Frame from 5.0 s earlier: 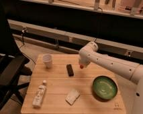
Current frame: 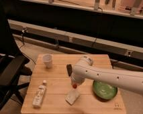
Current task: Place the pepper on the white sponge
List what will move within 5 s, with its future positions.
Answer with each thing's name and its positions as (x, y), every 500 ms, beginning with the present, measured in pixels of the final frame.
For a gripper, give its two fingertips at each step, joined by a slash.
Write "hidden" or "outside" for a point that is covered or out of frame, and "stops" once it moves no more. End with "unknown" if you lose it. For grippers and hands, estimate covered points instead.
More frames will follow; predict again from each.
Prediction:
small red pepper: (75, 86) (75, 87) (74, 88) (74, 88) (74, 89) (74, 90) (73, 91) (73, 92) stops
robot's right gripper: (76, 85)/(75, 85) (75, 86)/(74, 86) (73, 88)/(72, 88) (72, 89)/(71, 89) (73, 90)/(71, 90) (73, 91)/(72, 91) (73, 92)/(72, 92) stops

